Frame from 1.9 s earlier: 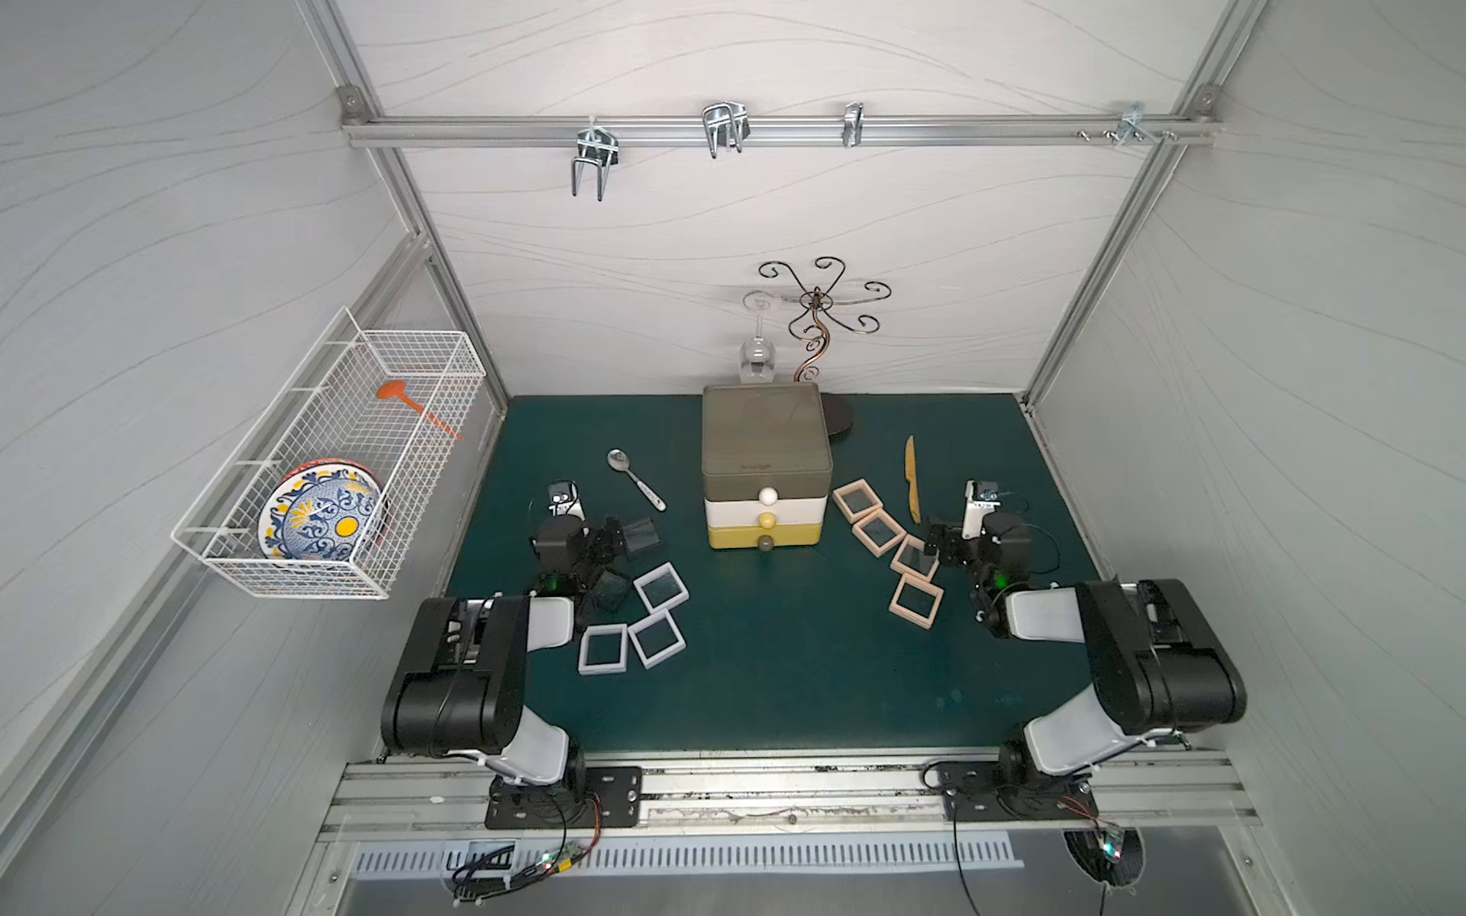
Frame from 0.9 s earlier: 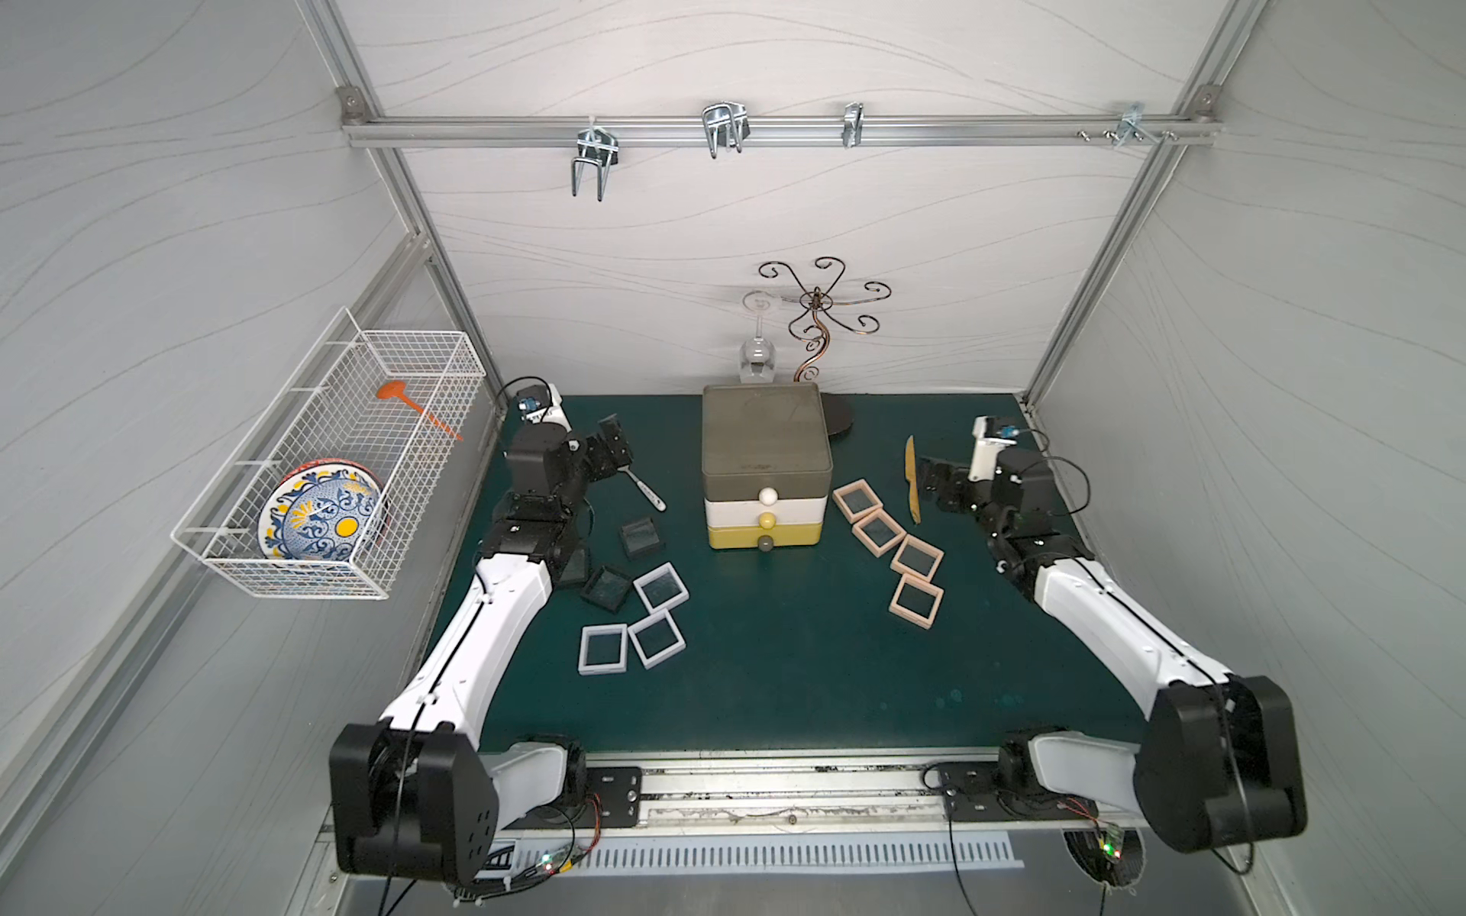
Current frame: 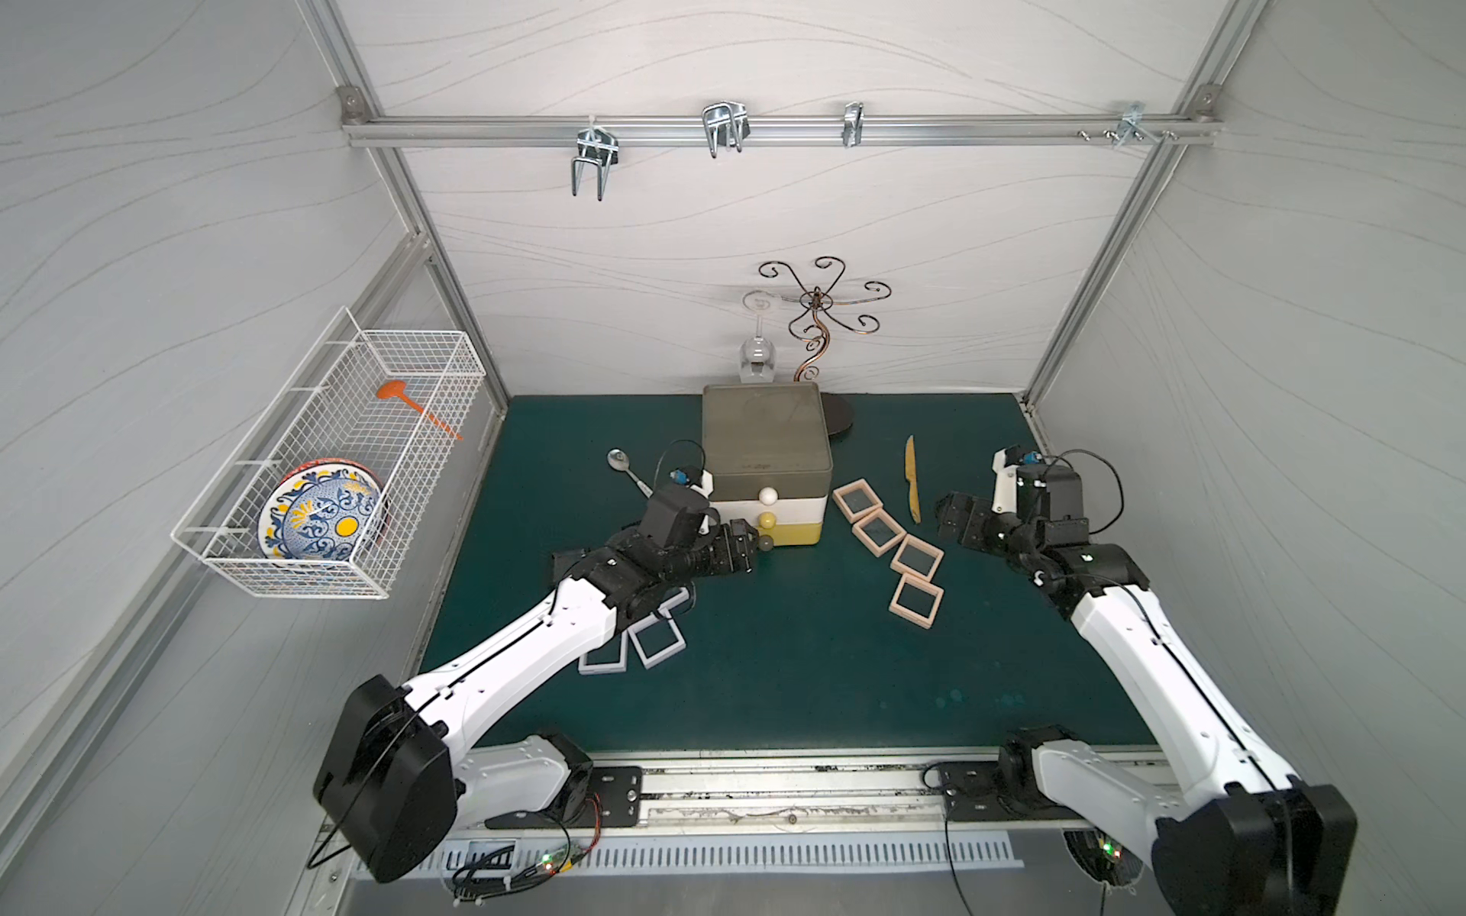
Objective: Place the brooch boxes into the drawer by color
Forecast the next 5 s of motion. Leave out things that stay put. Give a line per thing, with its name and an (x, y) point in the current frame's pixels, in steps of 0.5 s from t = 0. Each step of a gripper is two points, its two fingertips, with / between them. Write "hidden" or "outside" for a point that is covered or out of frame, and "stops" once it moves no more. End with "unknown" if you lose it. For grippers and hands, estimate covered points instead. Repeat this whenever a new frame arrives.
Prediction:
olive drawer with white knob: (765, 463) (765, 463) (765, 463) (765, 463) (765, 464) (766, 488) (767, 506) stops
left gripper: (754, 529)/(756, 563) (780, 504)/(783, 537) (778, 492)/(781, 520) (771, 490)/(775, 510) (770, 492)/(774, 510) (771, 521)/(776, 539) (772, 544)/(779, 561) (761, 546)/(773, 571) (703, 508)/(712, 543) (694, 487)/(698, 522) (703, 488)/(706, 518)
right gripper: (939, 499)/(937, 527) (935, 501)/(933, 529) (935, 502)/(932, 529) (935, 502)/(932, 529) (935, 502)/(932, 529) (933, 503)/(931, 530) (930, 505)/(928, 532) (924, 500)/(921, 528) (907, 472)/(900, 499) (897, 464)/(890, 491) (893, 469)/(886, 495)

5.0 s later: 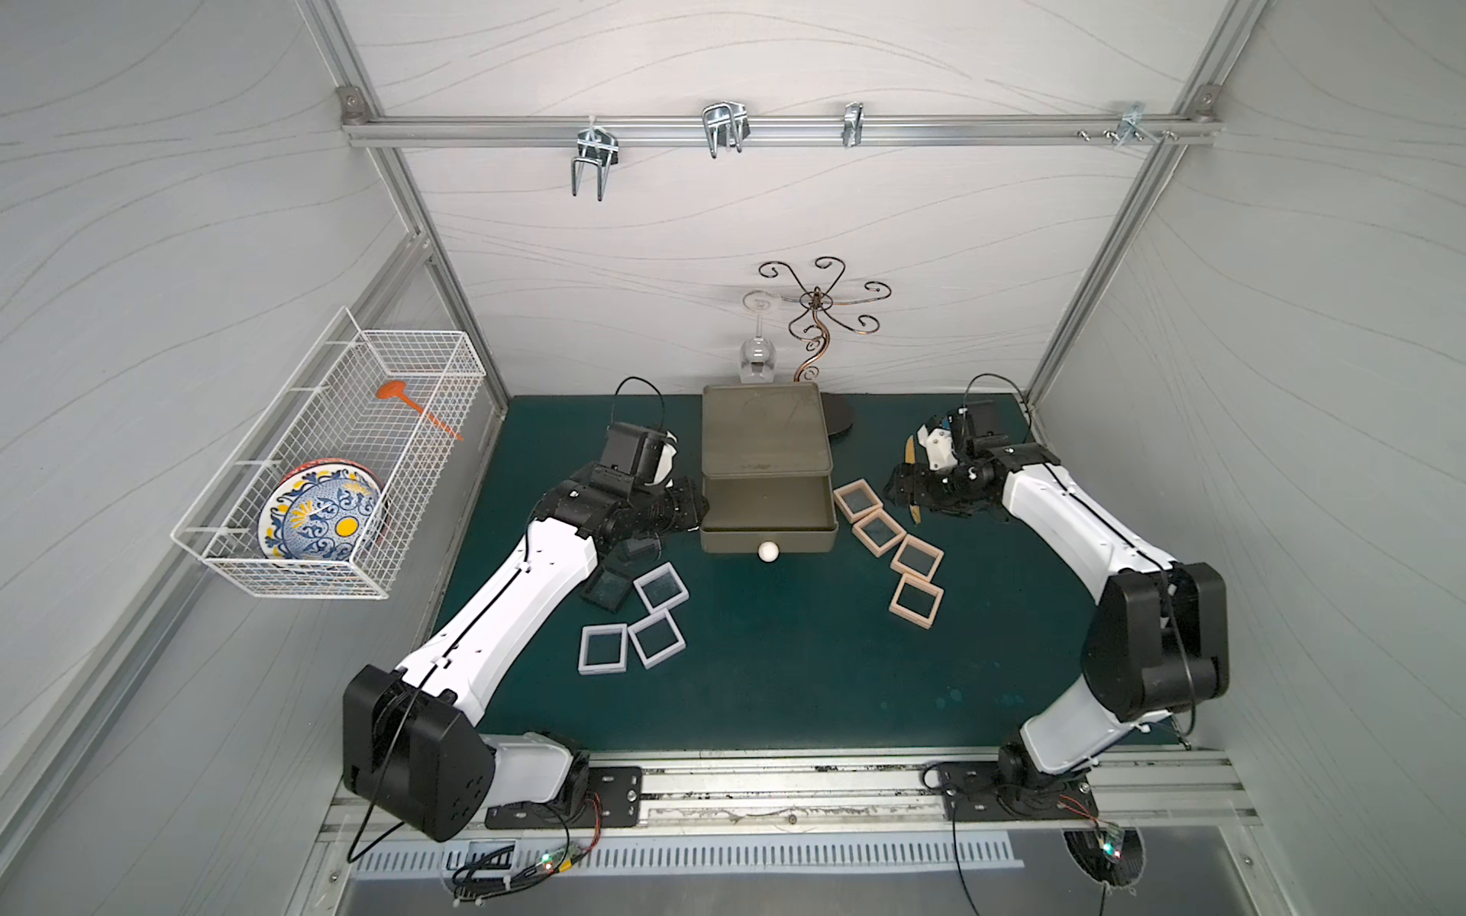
pink square brooch box: (857, 499) (857, 499) (857, 499) (857, 499) (857, 499) (863, 488) (878, 461) (861, 453) (797, 476) (733, 499) (735, 518)
left gripper: (703, 488)/(706, 518) (704, 490)/(706, 523) (707, 492)/(709, 527) (709, 496)/(711, 532) (700, 495)/(704, 532) (688, 492)/(692, 533) (685, 496)/(688, 538) (681, 500)/(683, 542) stops
right gripper: (893, 469)/(886, 495) (891, 472)/(884, 500) (889, 473)/(883, 501) (881, 469)/(876, 494) (873, 472)/(872, 493) (876, 472)/(878, 490) (891, 450)/(892, 466) (875, 446)/(875, 461) (812, 467)/(813, 485) (749, 488)/(751, 508) (744, 492)/(751, 524)

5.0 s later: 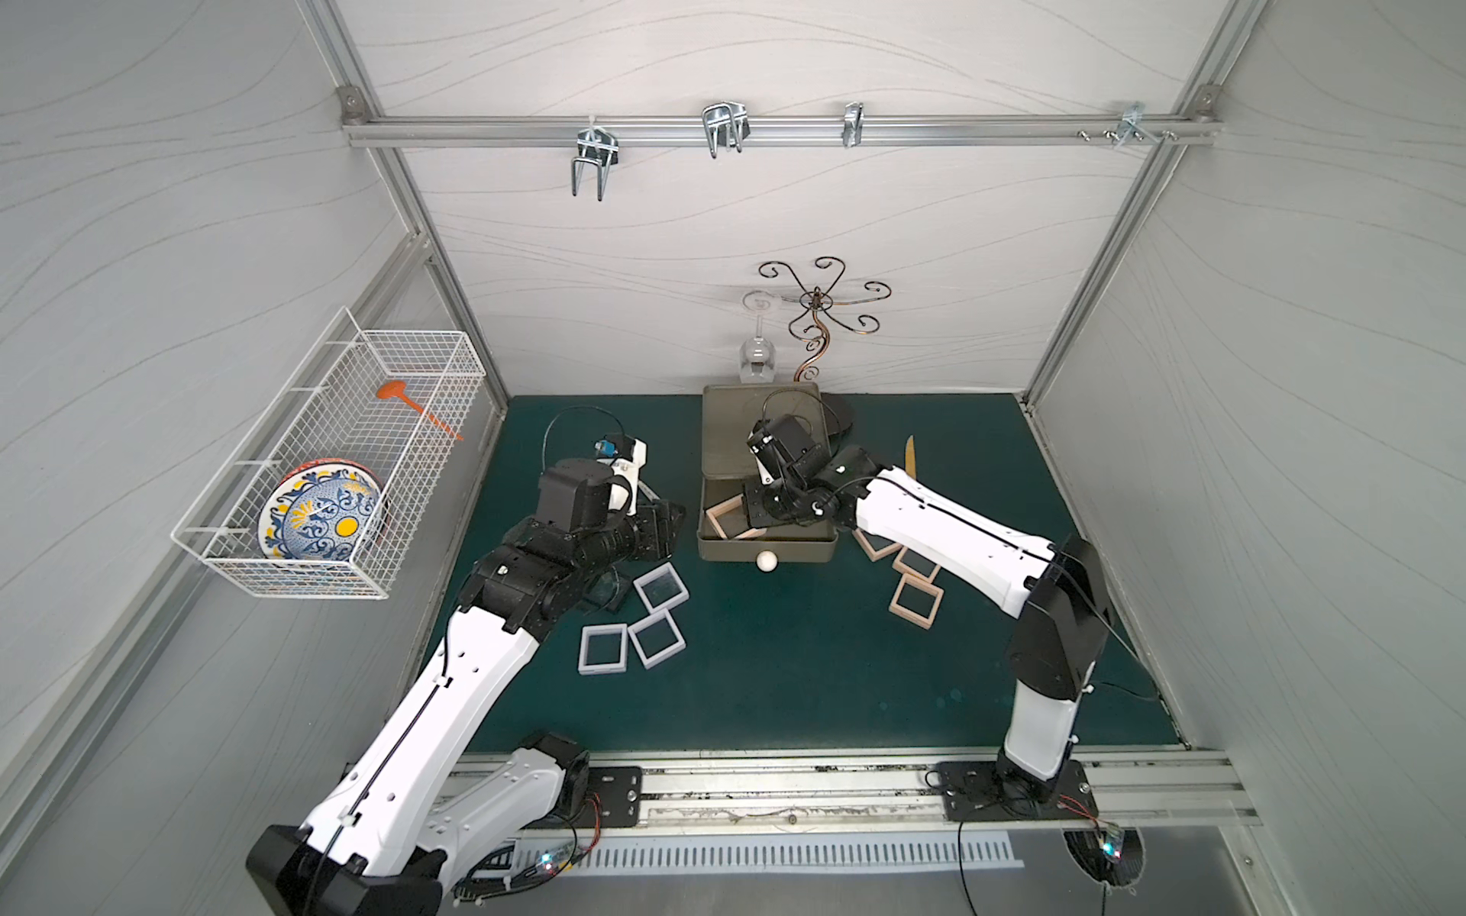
pink square brooch box: (877, 536) (877, 536) (877, 536) (877, 536) (879, 536) (873, 501) (863, 454) (821, 477) (788, 509) stops
right gripper: (744, 492)/(751, 524) (846, 445)/(852, 477) (871, 467)/(878, 495) (876, 496)/(885, 519) (880, 512)/(890, 527) (879, 486)/(887, 499) (876, 444)/(881, 459) (836, 463)/(840, 479) (802, 491)/(809, 508) (793, 497)/(808, 526) (867, 477)/(873, 507)

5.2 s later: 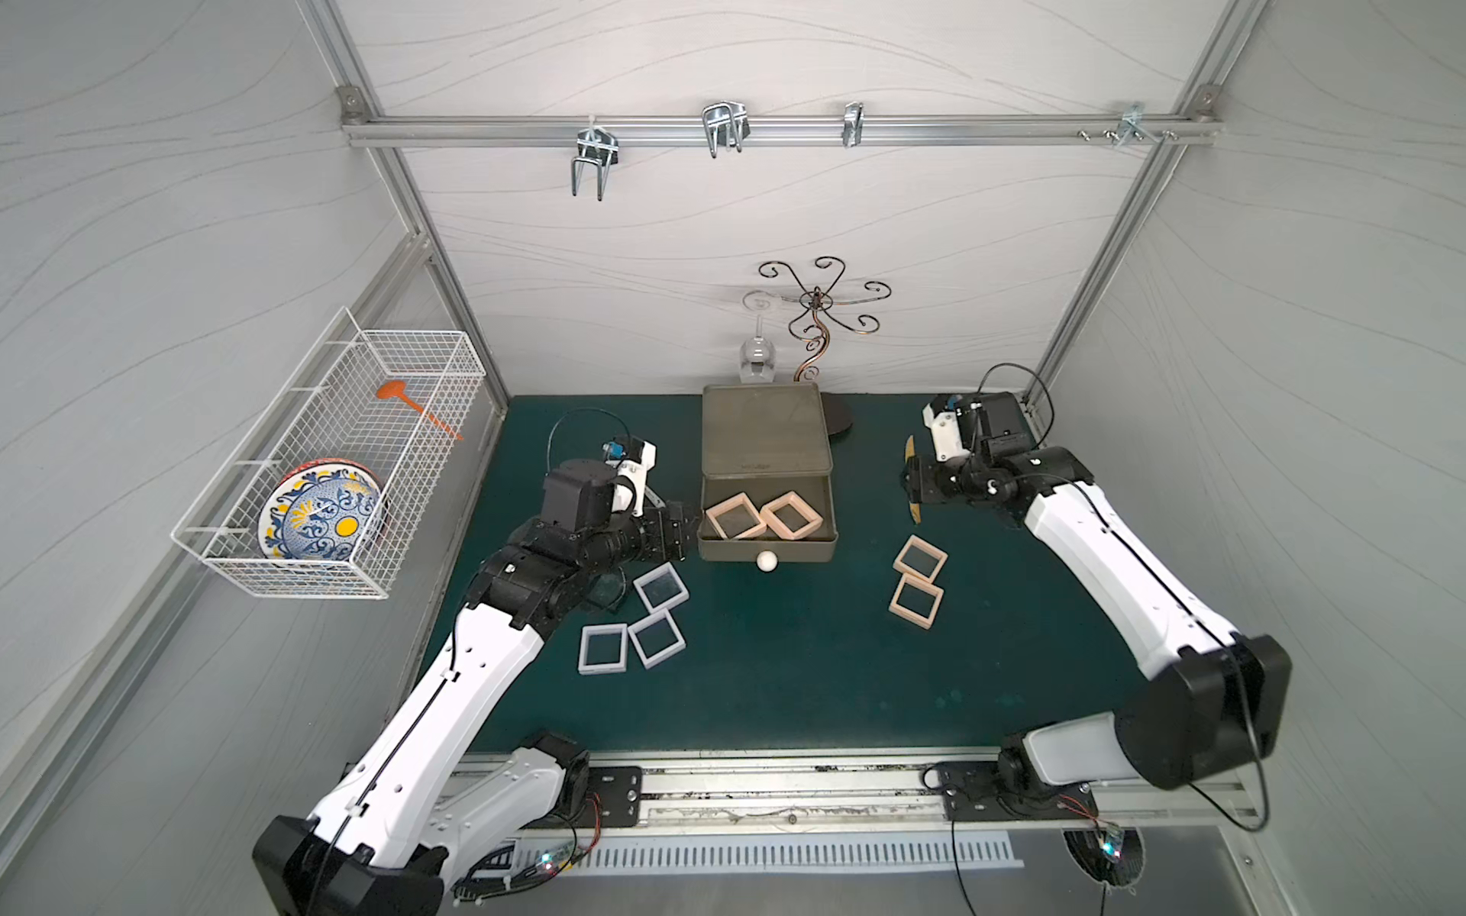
pink square brooch box: (919, 559) (919, 559) (919, 559) (914, 554) (908, 533) (905, 497) (793, 456) (740, 495) (762, 504) (786, 504) (793, 508)
right gripper: (905, 467)/(905, 497) (917, 504)/(924, 531) (913, 512)/(924, 533) (916, 529)/(928, 542) (919, 517)/(926, 528) (919, 488)/(923, 502) (806, 447)/(811, 460) (754, 483)/(761, 497) (776, 490)/(783, 504) (800, 487)/(805, 502) (822, 480)/(832, 508)

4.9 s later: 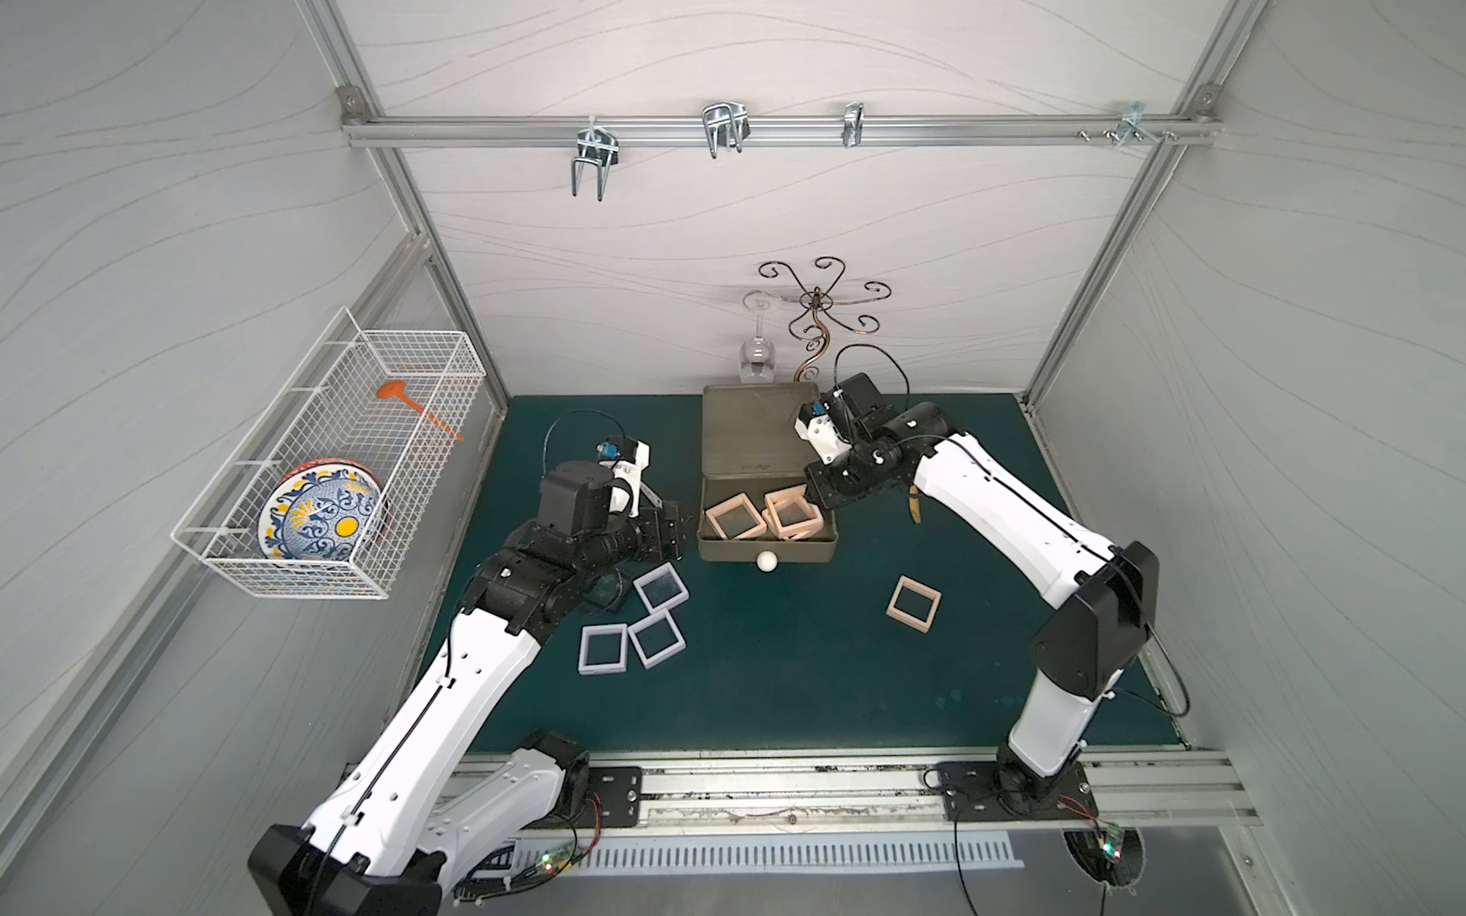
pink square brooch box: (914, 605) (914, 605) (914, 605) (914, 605) (909, 597) (899, 554) (862, 469) (735, 485) (735, 496) (735, 506) (735, 513)
right gripper: (804, 481)/(816, 508) (894, 477)/(897, 504) (918, 532)/(921, 556) (907, 566)/(917, 584) (907, 573)/(919, 584) (908, 541)/(916, 553) (878, 463)/(881, 477) (749, 474)/(756, 488) (757, 486)/(768, 505) (764, 497)/(779, 521) (787, 518)/(802, 541)

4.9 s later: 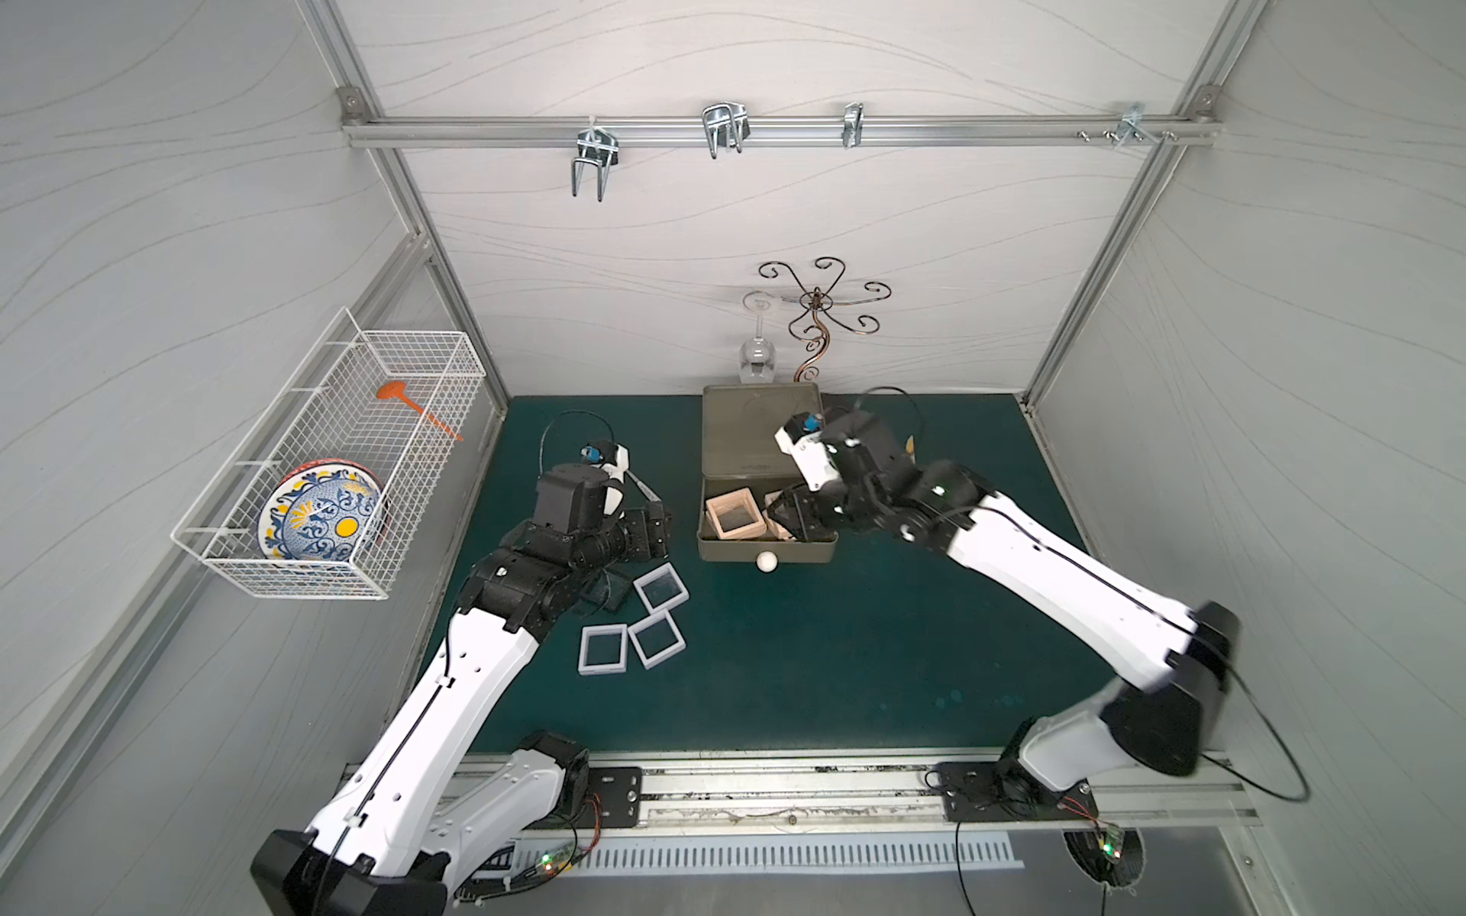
olive drawer with white knob: (767, 518) (767, 518) (768, 516) (769, 507) (770, 496) (768, 482) (766, 470) stops
pink square brooch box: (793, 508) (793, 508) (793, 506) (794, 496) (795, 487) (793, 475) hidden hidden hidden hidden hidden
pink square brooch box: (735, 513) (735, 513) (736, 511) (739, 503) (740, 491) (738, 478) hidden hidden hidden hidden hidden
right gripper: (770, 506)/(788, 534) (820, 543)/(829, 558) (807, 550)/(816, 563) (798, 538)/(806, 552) (789, 525)/(796, 539) (782, 510)/(789, 524) (779, 499)/(787, 514) (778, 492)/(786, 508) (784, 517)/(798, 540) (775, 526)/(790, 549) (768, 526)/(781, 549)

